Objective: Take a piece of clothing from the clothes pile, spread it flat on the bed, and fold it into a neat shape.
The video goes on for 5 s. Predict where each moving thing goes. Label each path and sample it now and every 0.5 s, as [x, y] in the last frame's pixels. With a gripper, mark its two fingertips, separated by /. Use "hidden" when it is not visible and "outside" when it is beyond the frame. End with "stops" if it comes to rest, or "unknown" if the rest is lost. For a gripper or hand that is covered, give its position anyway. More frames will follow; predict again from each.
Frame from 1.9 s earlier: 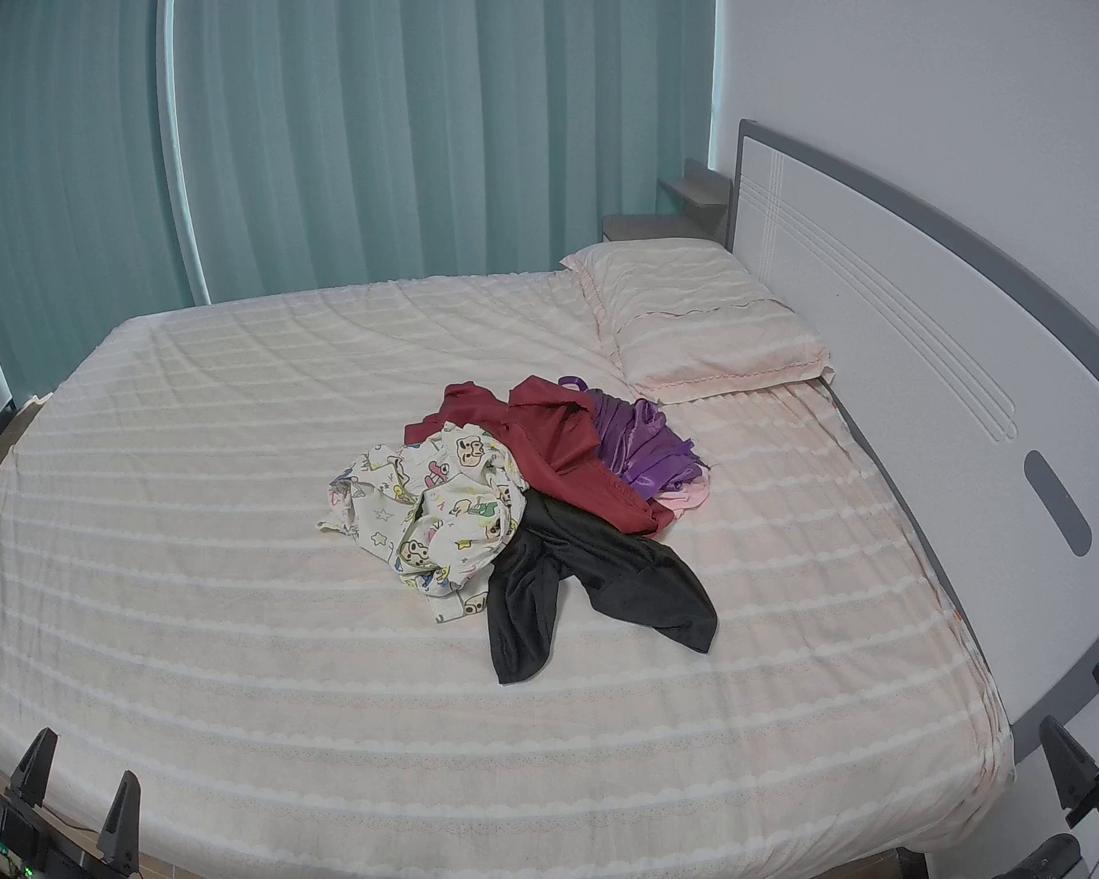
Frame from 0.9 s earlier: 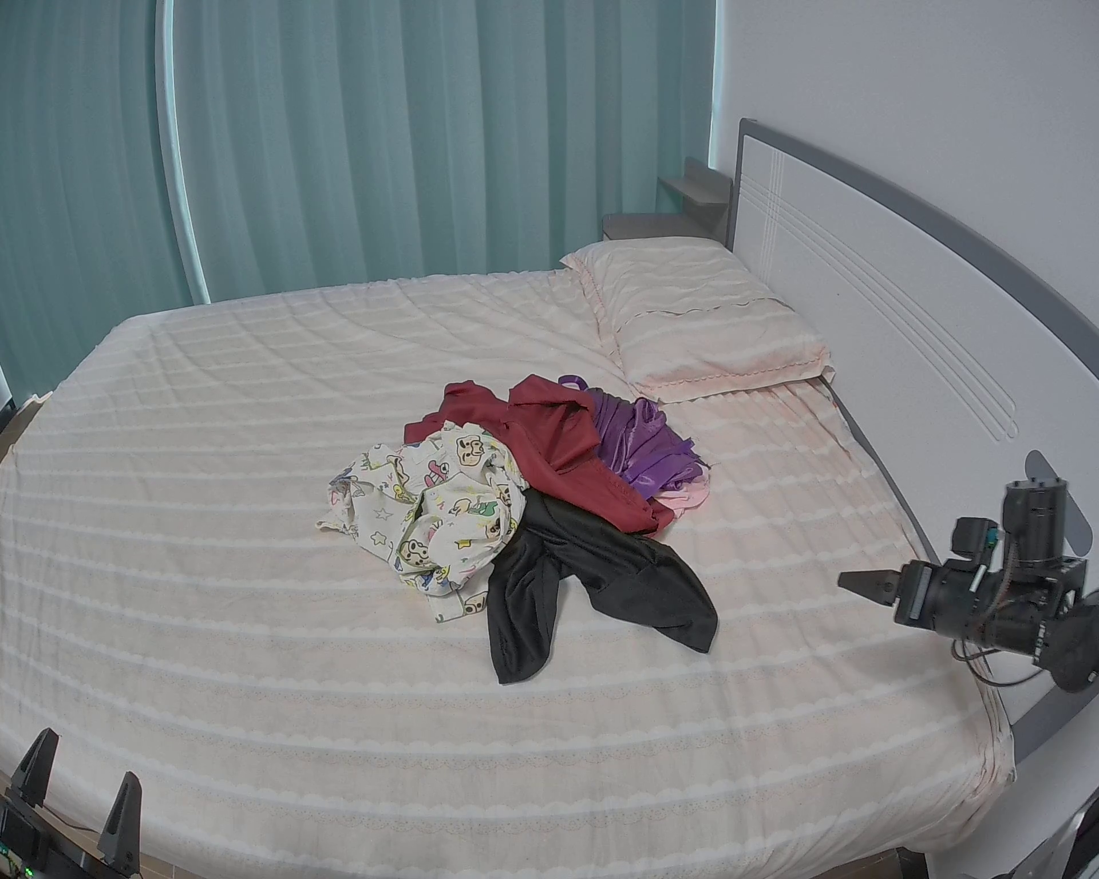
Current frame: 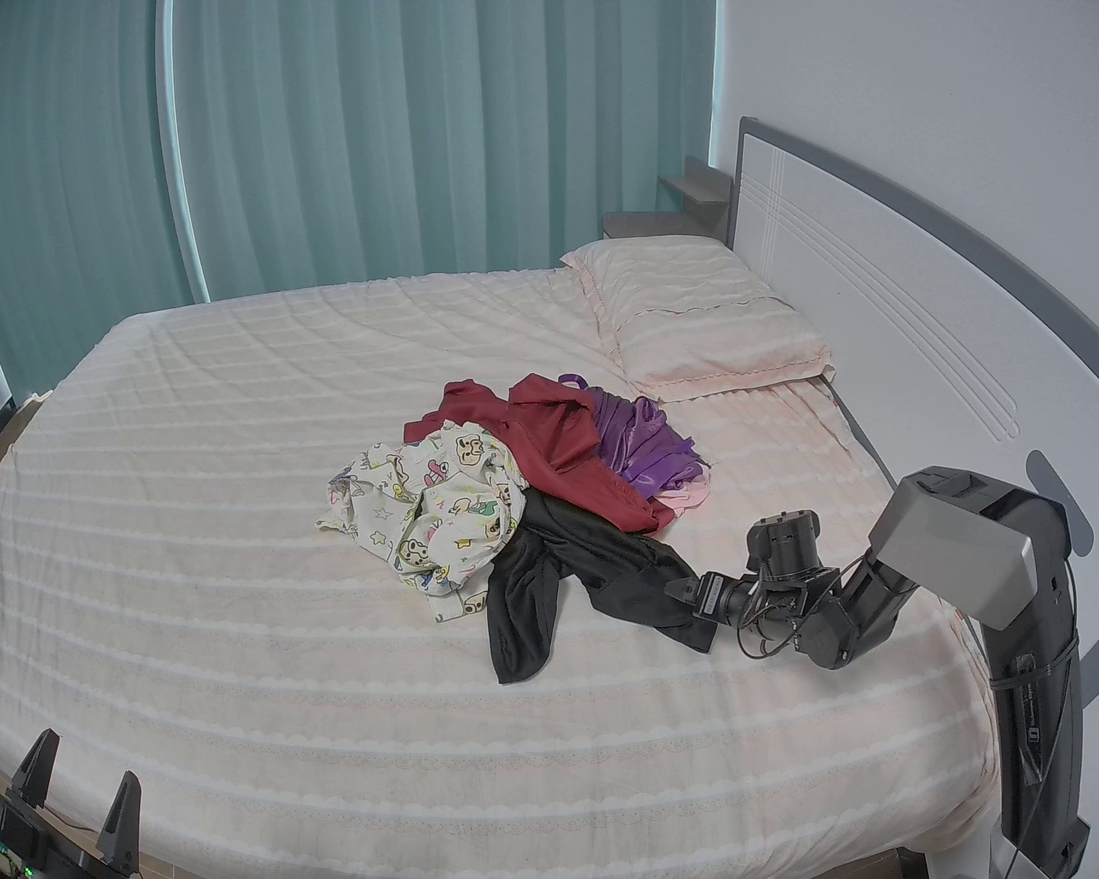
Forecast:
black shirt: [587, 568] [587, 568] [587, 568] [586, 568] [586, 570] [595, 578] [627, 609] [639, 632] [640, 639] [649, 641] [665, 640]
robot's left gripper: [54, 733]/[130, 773] [54, 733]/[129, 773] [54, 733]/[129, 772] [54, 733]/[129, 772] [52, 732]/[130, 774] outside/[52, 694] [155, 652]/[227, 729] [350, 641]/[443, 703] [459, 650]/[557, 692] [496, 633]/[588, 661] [503, 617]/[589, 626]
robot's right gripper: [672, 586]/[731, 606] [635, 600]/[696, 618] [658, 589]/[721, 604] [627, 589]/[682, 601] [658, 600]/[662, 601] [689, 590]/[693, 592] [714, 590]/[717, 591] [702, 601]/[705, 601] [696, 610]/[699, 610] [703, 613]/[705, 613] [739, 586]/[740, 586]

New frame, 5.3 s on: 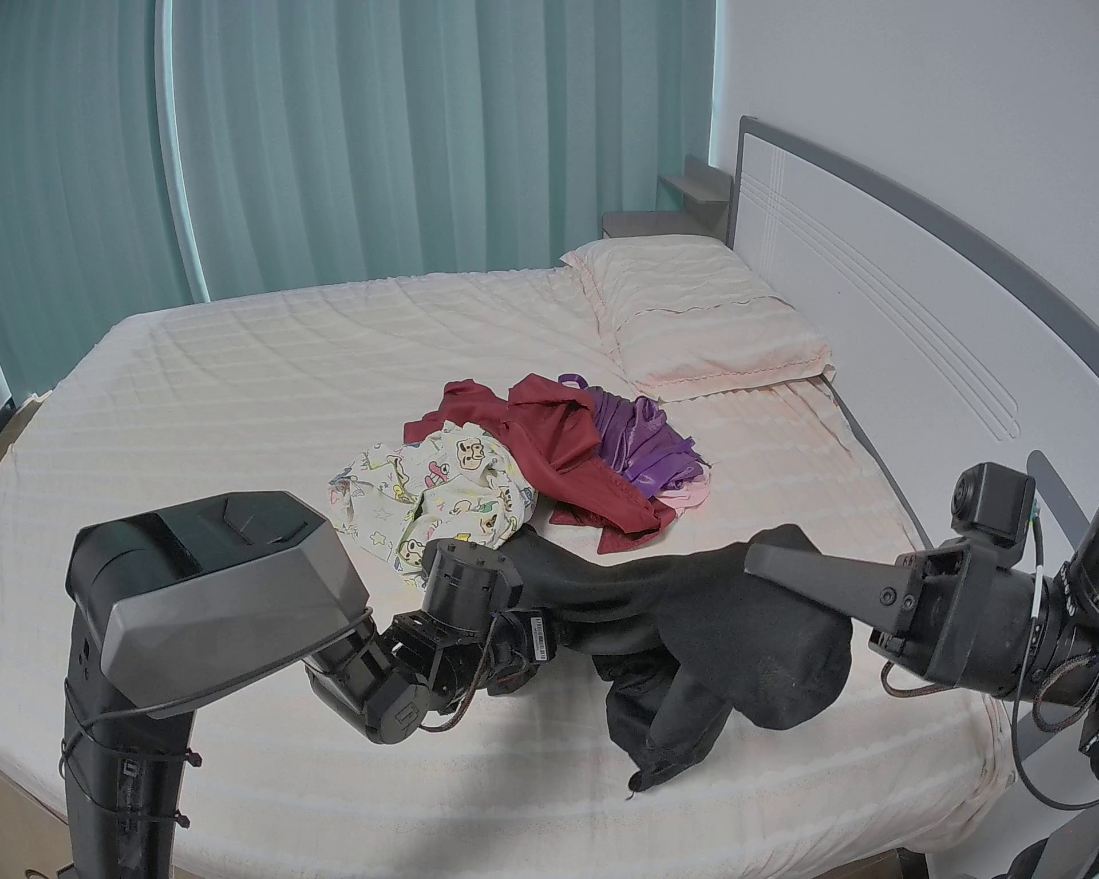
black shirt: [678, 637] [694, 623] [690, 631] [662, 621] [625, 595] [615, 601] stops
robot's left gripper: [487, 616]/[569, 613] [489, 620]/[567, 612] [555, 651]/[560, 650] [531, 603]/[537, 601] [462, 445]/[469, 441] [443, 525]/[449, 521] [452, 542]/[458, 537] [453, 548]/[460, 544] [437, 538]/[443, 534] [431, 534]/[437, 529] [423, 528]/[429, 524]
robot's right gripper: [755, 553]/[754, 553] [776, 507]/[776, 509] [781, 512]/[781, 514] [736, 532]/[737, 534] [700, 337]/[702, 342] [724, 413]/[727, 417] [722, 441]/[725, 444] [718, 450]/[721, 453] [703, 450]/[707, 453] [693, 452]/[697, 454] [685, 455]/[688, 458]

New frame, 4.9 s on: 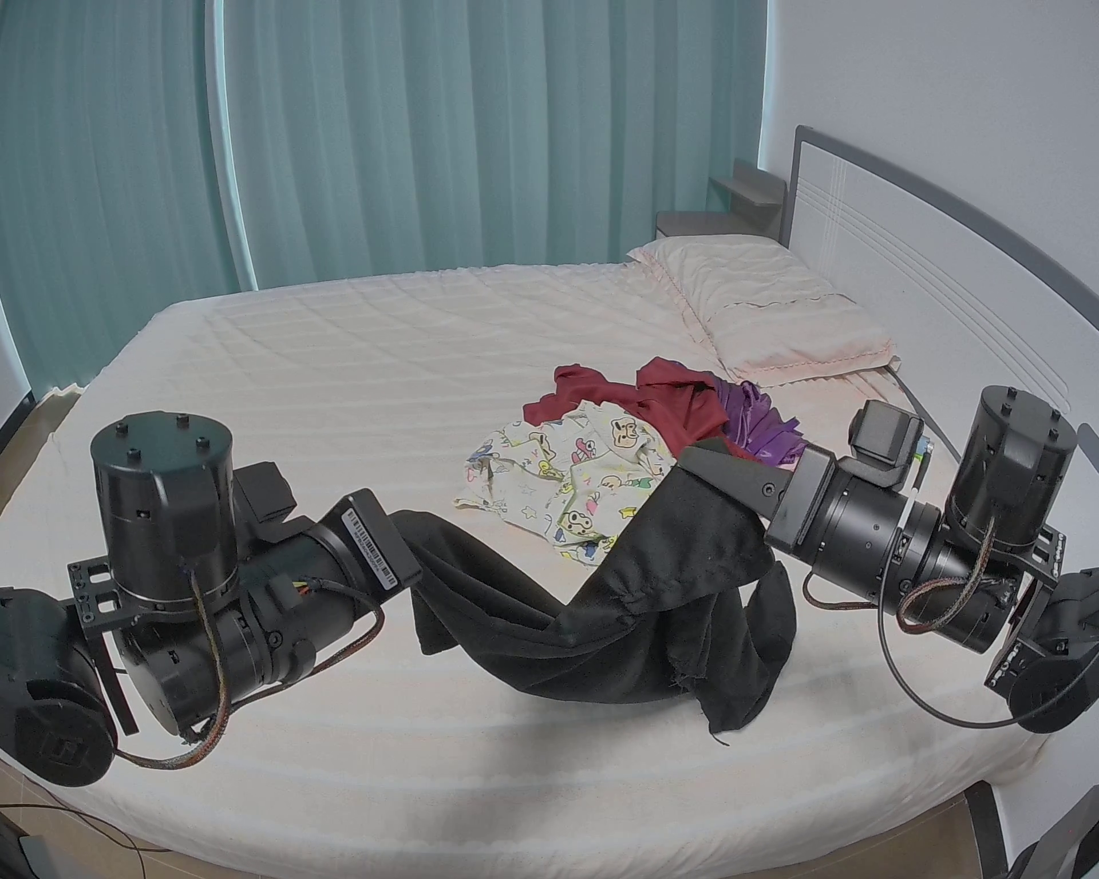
black shirt: [611, 606] [613, 606] [620, 605] [625, 609] [634, 632] [651, 625] [661, 549] [604, 532] [587, 563] [591, 632] [592, 688]
robot's left gripper: [424, 529]/[430, 525] [413, 522]/[419, 517] [403, 512]/[408, 508] [400, 518]/[406, 513] [403, 549]/[409, 545] [378, 575]/[384, 570] [299, 464]/[303, 458] [322, 402]/[327, 395] [381, 411]/[386, 405] [422, 477]/[427, 472] [436, 531]/[453, 518]
robot's right gripper: [686, 454]/[690, 457] [681, 441]/[685, 444] [679, 433]/[683, 435] [693, 434]/[696, 436] [738, 481]/[741, 483] [836, 498]/[836, 499] [1043, 207]/[1038, 213] [840, 174]/[841, 180] [762, 266]/[765, 270] [729, 350]/[732, 353] [691, 441]/[711, 457]

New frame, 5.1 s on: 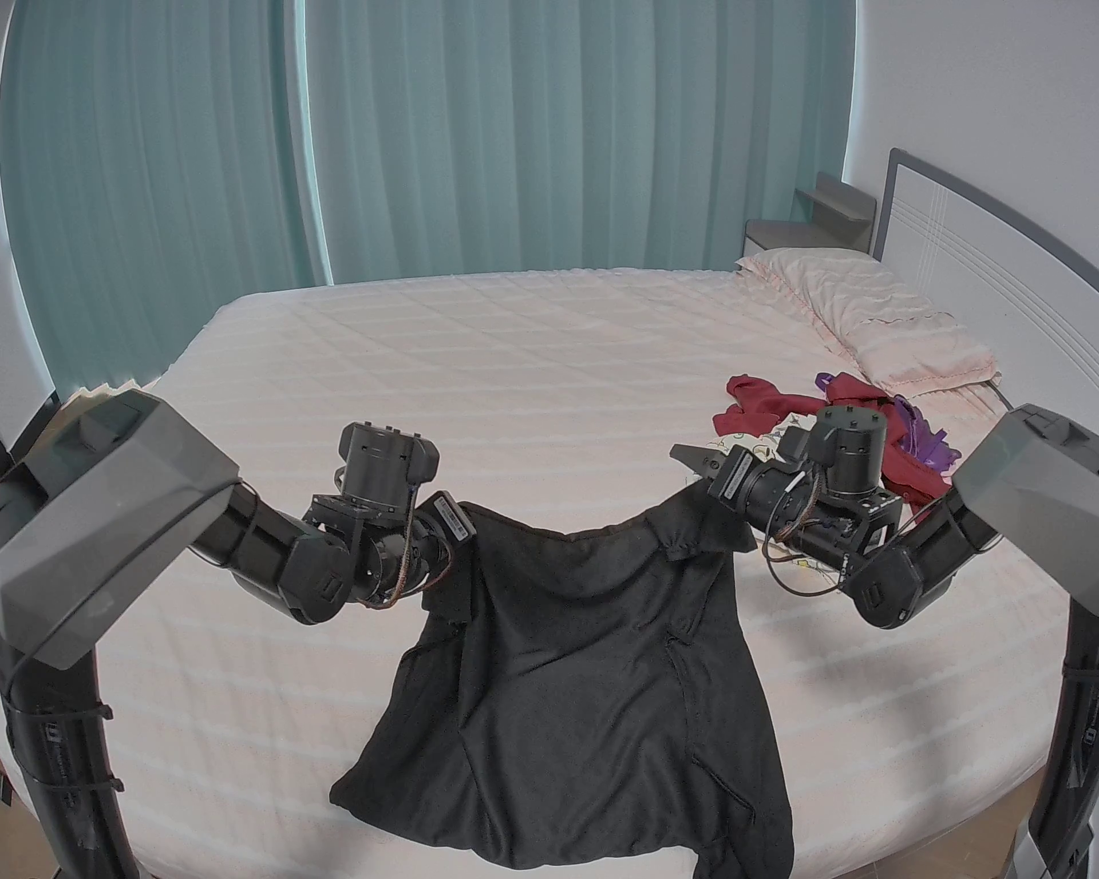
robot's left gripper: [423, 553]/[466, 521] [350, 559]/[415, 520] [319, 582]/[386, 553] [335, 590]/[392, 543] [330, 567]/[374, 498] [309, 650]/[354, 584] [320, 680]/[366, 613] [323, 694]/[369, 630] [321, 709]/[370, 649] [307, 757]/[375, 725] [309, 769]/[383, 750]
robot's right gripper: [677, 451]/[719, 481] [717, 500]/[775, 529] [743, 537]/[804, 559] [736, 615]/[799, 626] [698, 675]/[768, 671] [681, 724]/[755, 702] [726, 751]/[736, 745] [818, 718]/[822, 717] [837, 732]/[893, 723] [833, 703]/[889, 708] [831, 698]/[885, 708]

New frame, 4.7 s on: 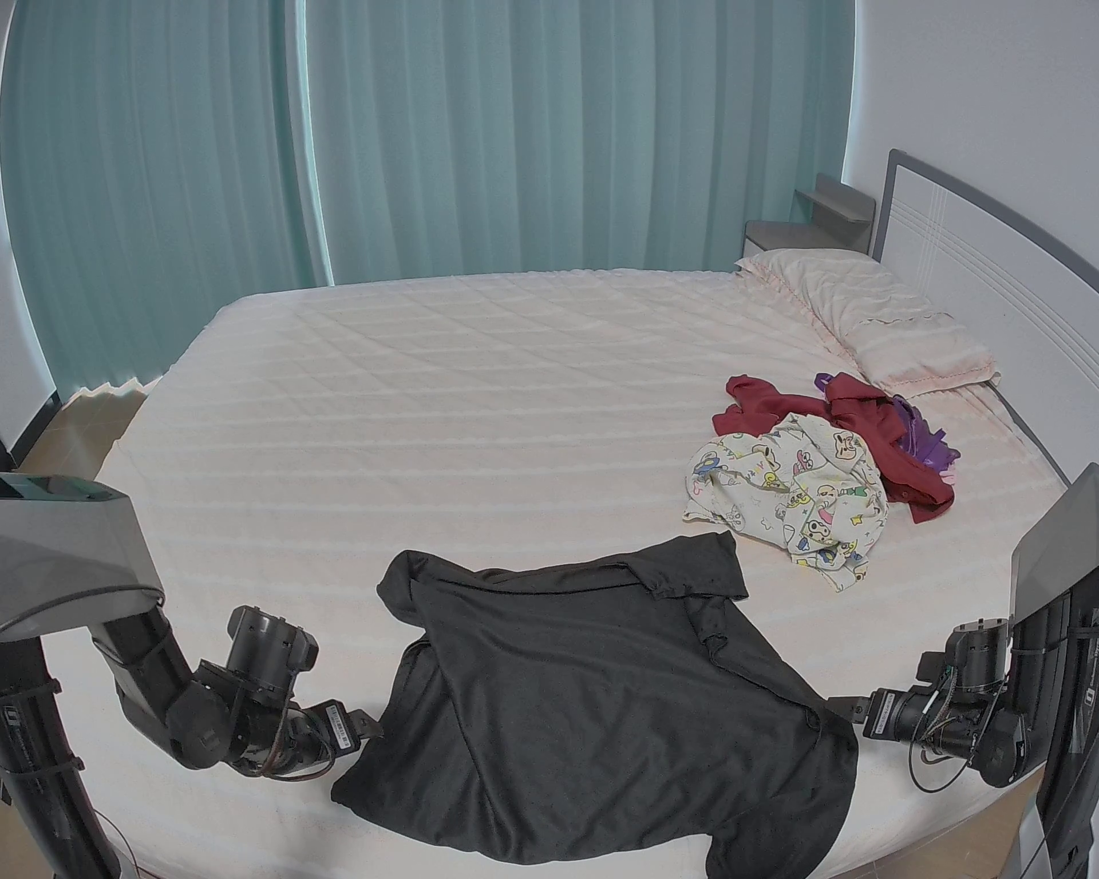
black shirt: [603, 716] [603, 716] [597, 717] [592, 717] [581, 723] stops
robot's left gripper: [304, 756]/[376, 731] [310, 775]/[384, 757] [320, 785]/[373, 777] [316, 816]/[320, 816] [296, 870]/[301, 871] [251, 858]/[337, 867] [262, 741]/[336, 716] [300, 693]/[358, 640] [317, 693]/[367, 630] [317, 702]/[367, 639] [317, 712]/[368, 650]
robot's right gripper: [831, 702]/[887, 710] [830, 698]/[884, 707] [826, 697]/[881, 706] [805, 693]/[861, 700] [792, 674]/[849, 681] [790, 656]/[845, 665] [758, 589]/[812, 612] [717, 507]/[765, 557] [704, 528]/[751, 578] stops

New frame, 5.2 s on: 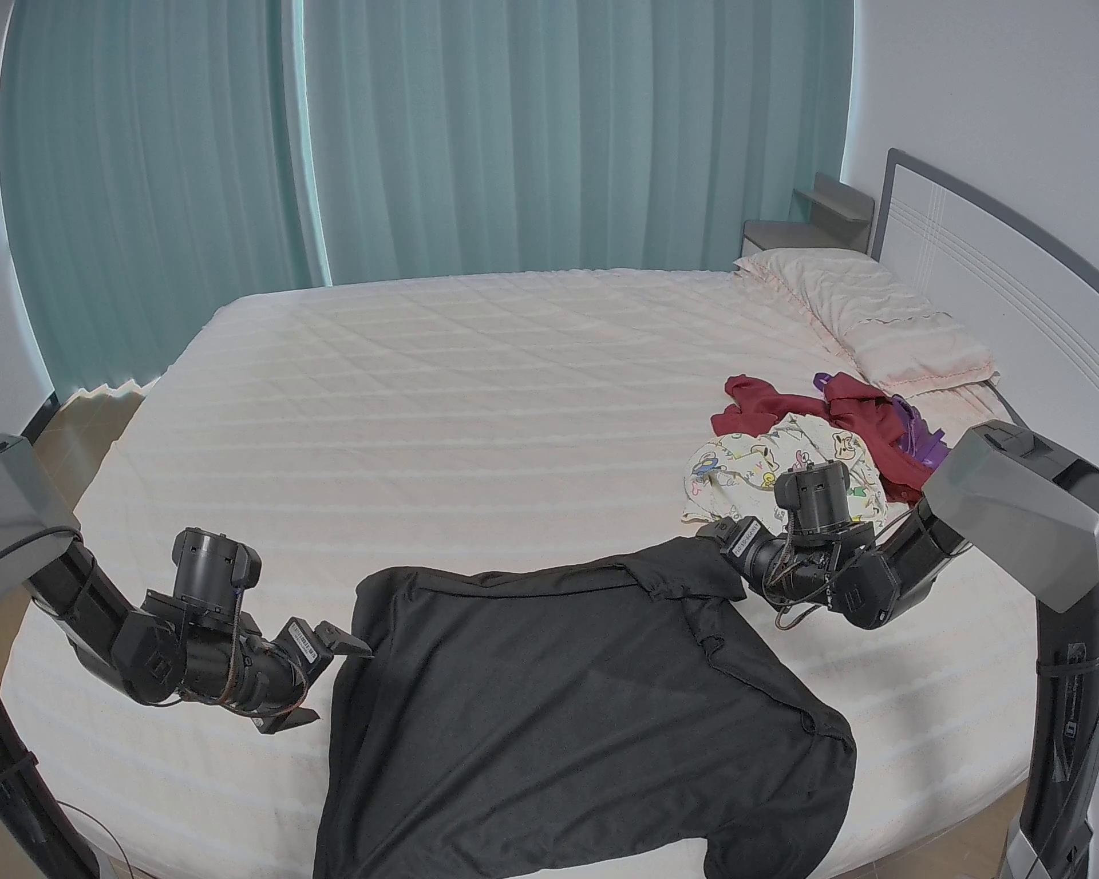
black shirt: [577, 728] [579, 735] [567, 737] [567, 737] [567, 737] [566, 737] [565, 737] [564, 737] [563, 732] [561, 724] [558, 694]
robot's left gripper: [317, 714]/[368, 653] [319, 708]/[370, 647] [329, 651]/[377, 589] [330, 597]/[382, 547] [341, 602]/[393, 565] [354, 587]/[358, 584] [345, 586]/[348, 583] [341, 586]/[345, 583] [339, 598]/[342, 595] [330, 588]/[333, 585] [327, 576]/[331, 573]
robot's right gripper: [704, 533]/[752, 583] [702, 539]/[751, 588] [705, 546]/[755, 594] [703, 552]/[755, 599] [700, 562]/[753, 607] [694, 571]/[746, 613] [711, 582]/[714, 584] [710, 580]/[734, 594] [685, 564]/[718, 584] [707, 515]/[710, 517] [708, 428]/[711, 430]

